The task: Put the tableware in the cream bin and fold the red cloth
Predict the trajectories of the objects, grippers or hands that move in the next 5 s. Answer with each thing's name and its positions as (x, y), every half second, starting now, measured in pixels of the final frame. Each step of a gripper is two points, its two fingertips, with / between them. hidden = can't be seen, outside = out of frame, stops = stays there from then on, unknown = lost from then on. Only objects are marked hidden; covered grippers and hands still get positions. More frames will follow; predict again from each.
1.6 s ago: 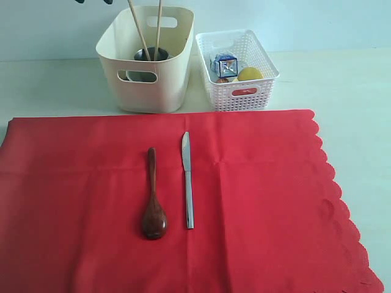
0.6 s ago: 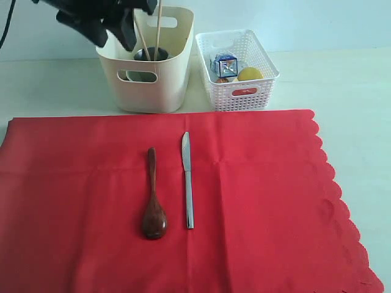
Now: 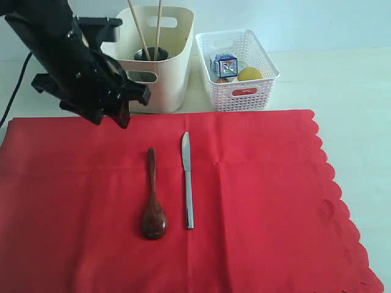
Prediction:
brown wooden spoon: (154, 199) (154, 199) (154, 199) (154, 199) (154, 199) (152, 187) (150, 168) (106, 96) (86, 24) (107, 15) (117, 36)
silver table knife: (188, 179) (188, 179) (188, 179) (188, 179) (188, 179) (190, 179) (194, 179) stops
left gripper: (98, 125)/(124, 128) (115, 148)/(141, 152) (132, 172)/(159, 177) (139, 185)/(165, 189) (140, 189)/(165, 192) (143, 179)/(163, 181) (148, 158)/(159, 159) (105, 83)/(113, 83) outside (105, 6)/(115, 7) (111, 27)/(119, 26)

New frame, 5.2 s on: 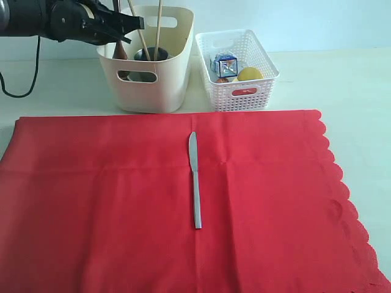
silver table knife: (195, 179) (195, 179) (195, 179) (195, 179) (195, 179) (195, 179) (195, 179) (195, 179) (192, 140) (143, 59) (112, 19)
left gripper: (115, 42)/(122, 39) (104, 26)/(124, 24) (55, 24)/(83, 24) (76, 67)/(108, 65) (146, 116)/(174, 118) (178, 154)/(203, 158) (183, 185)/(209, 189) (188, 191)/(199, 192) (183, 155)/(191, 156) (136, 73)/(144, 75) outside

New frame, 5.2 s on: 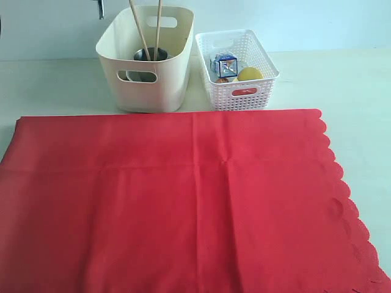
left gripper: outside (105, 24)/(117, 22) (106, 44)/(124, 39) (69, 9)/(96, 10) (40, 56)/(67, 56) outside outside outside outside (1, 193)/(3, 180) (6, 195)/(3, 170)

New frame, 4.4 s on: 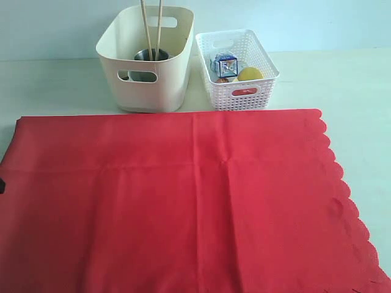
red scalloped cloth: (180, 206) (180, 206) (180, 206) (180, 206) (180, 206) (171, 205) (162, 202) (158, 200) (178, 201) (211, 199) (221, 197)
left gripper: (0, 193)/(3, 183) (5, 194)/(3, 173) (10, 196)/(3, 163) (15, 197)/(4, 153) (19, 207)/(8, 158) outside outside (9, 143)/(13, 134) (110, 134)/(117, 127) (212, 147)/(219, 140) (223, 149)/(272, 144)
right gripper: outside outside outside outside (332, 123)/(333, 136) (305, 150)/(308, 162) (281, 175)/(285, 185) (271, 189)/(276, 194) (271, 189)/(276, 194) (271, 189)/(276, 194) (279, 169)/(284, 179)

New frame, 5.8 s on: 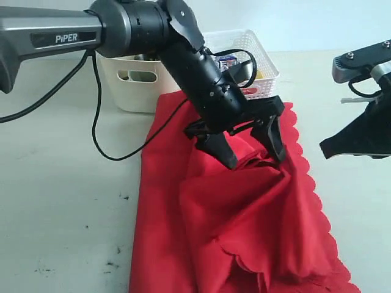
red scalloped cloth: (230, 203) (232, 204) (235, 204) (237, 204) (237, 204) (237, 204) (237, 204) (237, 204) (237, 204) (237, 204) (267, 203)
left gripper: (233, 168)/(281, 161) (188, 107)/(232, 123) (233, 86)/(268, 66) (262, 71)/(290, 25) (197, 75)/(228, 56) (120, 53)/(153, 32) outside outside outside outside outside
right gripper: (321, 145)/(326, 158) (322, 146)/(327, 159) (326, 141)/(332, 154) (326, 137)/(332, 151) (302, 157)/(307, 166) (264, 162)/(269, 167) (233, 167)/(238, 170) (216, 178)/(221, 181) (221, 178)/(225, 179) (222, 182)/(227, 183) (254, 184)/(259, 185)

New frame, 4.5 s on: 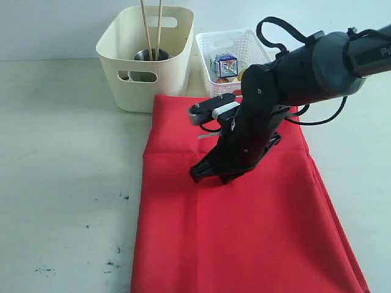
red scalloped cloth: (237, 204) (267, 203) (297, 203) (329, 201) (348, 190) (341, 165) (341, 165) (340, 160) (338, 139) (336, 125) (334, 126)
white perforated basket: (237, 72) (237, 72) (237, 72) (237, 72) (237, 72) (237, 72) (237, 72) (237, 72) (235, 71) (230, 69) (227, 68)
right gripper: (222, 182)/(227, 183) (254, 184)/(259, 185) (286, 186)/(291, 187) (323, 187)/(329, 188) (361, 176)/(367, 178) (351, 135)/(356, 136) (365, 149)/(369, 150) (373, 155)/(377, 156) (358, 129)/(362, 131) (345, 113)/(350, 114) (328, 112)/(333, 113)

